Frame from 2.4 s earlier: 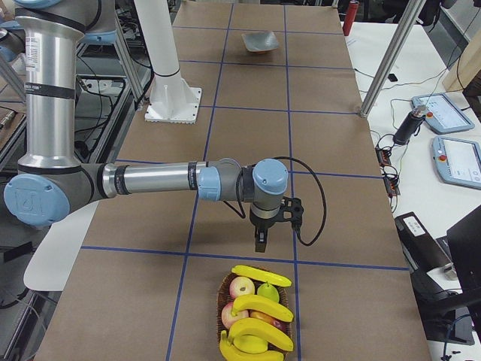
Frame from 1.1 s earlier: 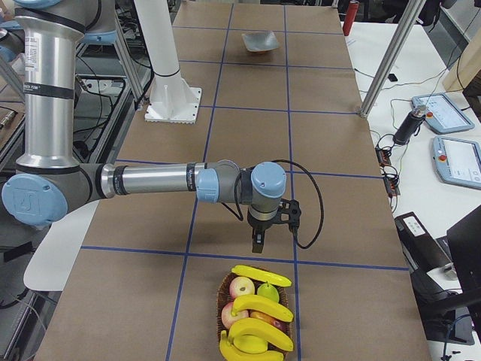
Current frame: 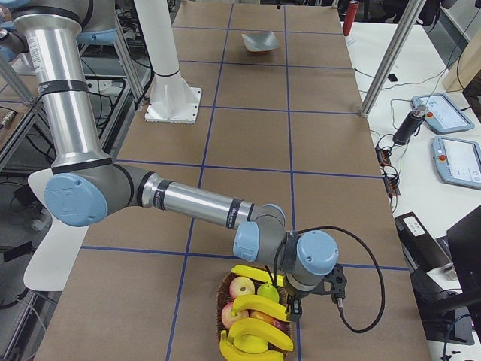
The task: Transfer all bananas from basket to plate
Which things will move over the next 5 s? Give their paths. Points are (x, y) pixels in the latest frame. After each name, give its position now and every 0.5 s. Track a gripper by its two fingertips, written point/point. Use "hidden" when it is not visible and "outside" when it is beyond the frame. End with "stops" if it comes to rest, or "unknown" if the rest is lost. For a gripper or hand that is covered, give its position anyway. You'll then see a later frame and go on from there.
robot's right gripper: (290, 279)/(289, 311) (294, 303)/(286, 335) (297, 312)/(286, 343) (295, 320)/(285, 351) (296, 320)/(286, 350) (293, 325)/(283, 355) (290, 327)/(281, 357) (287, 329)/(278, 359) (284, 331)/(276, 358) (282, 338)/(279, 352) (288, 336)/(284, 349)

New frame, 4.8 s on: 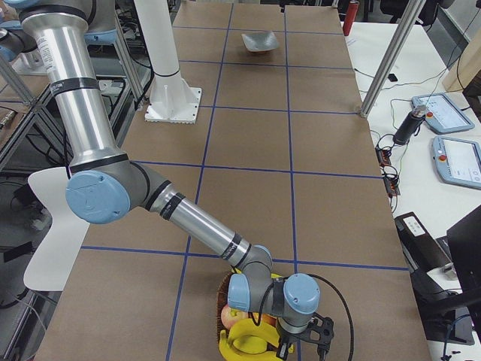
curved yellow banana: (261, 331) (265, 333) (290, 291) (312, 241) (306, 182) (300, 123) (291, 83) (282, 61) (279, 57) (277, 53) (276, 52)
robot's left gripper: (287, 5)/(282, 12) (287, 5)/(282, 12) (286, 6)/(281, 13) (288, 6)/(283, 13) (292, 7)/(287, 14) (298, 7)/(295, 15) (294, 23)/(296, 29) (285, 31)/(289, 32) (277, 29)/(285, 25) (265, 31)/(274, 22) (259, 37)/(267, 28)
robot's right gripper: (285, 337)/(282, 350) (292, 337)/(289, 351) (308, 322)/(305, 337) (345, 249)/(342, 260) (343, 176)/(339, 184) (320, 121)/(316, 127) (305, 81)/(300, 87) (296, 64)/(290, 70) (291, 58)/(286, 64) (290, 55)/(285, 61) (289, 53)/(284, 60)

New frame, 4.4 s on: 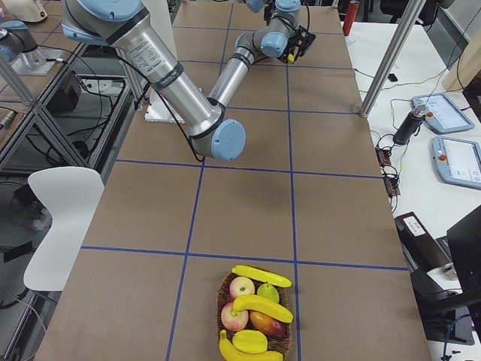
curved yellow banana: (277, 53) (277, 52) (276, 51) (274, 50) (272, 49) (271, 48) (271, 49) (271, 53) (271, 57) (264, 47) (261, 40)
robot's left gripper: (269, 29)/(278, 21) (259, 37)/(267, 28) (258, 40)/(266, 31) (257, 43)/(265, 34) (256, 45)/(264, 36) (256, 46)/(262, 39) (256, 46)/(260, 42) (257, 47)/(261, 43) (257, 48)/(261, 45) (259, 47)/(263, 44) (263, 40)/(266, 37)
robot's right gripper: (290, 55)/(285, 62) (290, 53)/(284, 60) (288, 53)/(283, 59) (285, 52)/(280, 59) (282, 51)/(277, 57) (282, 51)/(277, 58) (282, 51)/(276, 58) (282, 48)/(274, 60) (285, 45)/(274, 61) (290, 49)/(278, 66) (295, 56)/(285, 74)

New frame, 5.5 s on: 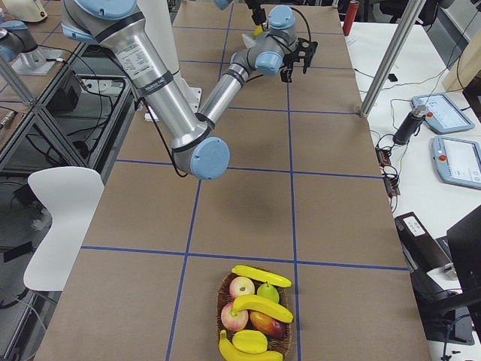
robot's left gripper: (263, 32)/(265, 31) (258, 30)/(261, 29) (259, 32)/(261, 31) (259, 31)/(261, 32) (260, 26)/(260, 28) (264, 21)/(263, 26) (263, 24)/(262, 30) (264, 24)/(261, 30) (265, 23)/(262, 30) (263, 26)/(261, 32) (263, 23)/(257, 36)
robot's right gripper: (297, 62)/(289, 81) (298, 67)/(291, 86) (298, 68)/(291, 86) (297, 69)/(290, 87) (296, 71)/(290, 89) (296, 72)/(289, 90) (295, 73)/(289, 91) stops

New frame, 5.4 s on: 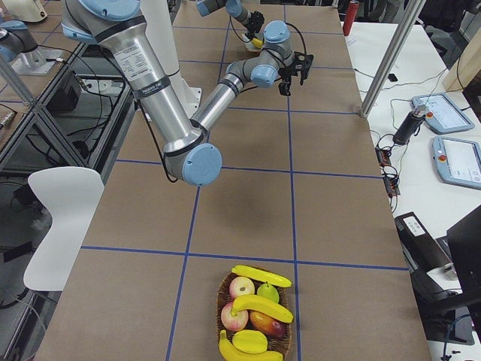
robot's right gripper: (295, 76)/(288, 94) (297, 83)/(291, 101) (300, 116)/(299, 135) (299, 154)/(302, 173) (298, 201)/(304, 222) (287, 224)/(293, 247) (286, 241)/(294, 264) (284, 249)/(292, 272) (279, 259)/(286, 283) (277, 263)/(284, 286) (277, 265)/(283, 286)

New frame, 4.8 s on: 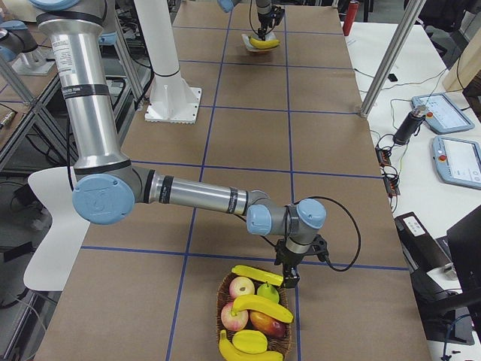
straight yellow banana: (262, 275) (262, 275) (260, 274) (258, 274) (259, 273) (262, 268) (269, 252) (276, 236) (280, 212) (278, 176) (276, 141)
robot's left gripper: (270, 28)/(263, 40) (271, 29)/(265, 41) (271, 30)/(265, 42) (271, 31)/(265, 43) (271, 31)/(265, 43) (270, 32)/(264, 44) (268, 34)/(262, 46) (267, 35)/(261, 47) (267, 36)/(262, 48) (269, 39)/(263, 50) (265, 47)/(262, 55)
robot's right gripper: (277, 265)/(283, 286) (277, 266)/(283, 285) (277, 267)/(283, 284) (278, 271)/(281, 281) (279, 271)/(282, 281) (283, 267)/(286, 277) (287, 265)/(291, 274) (293, 248)/(295, 258) (310, 213)/(311, 222) (311, 172)/(311, 180) (300, 141)/(299, 148)

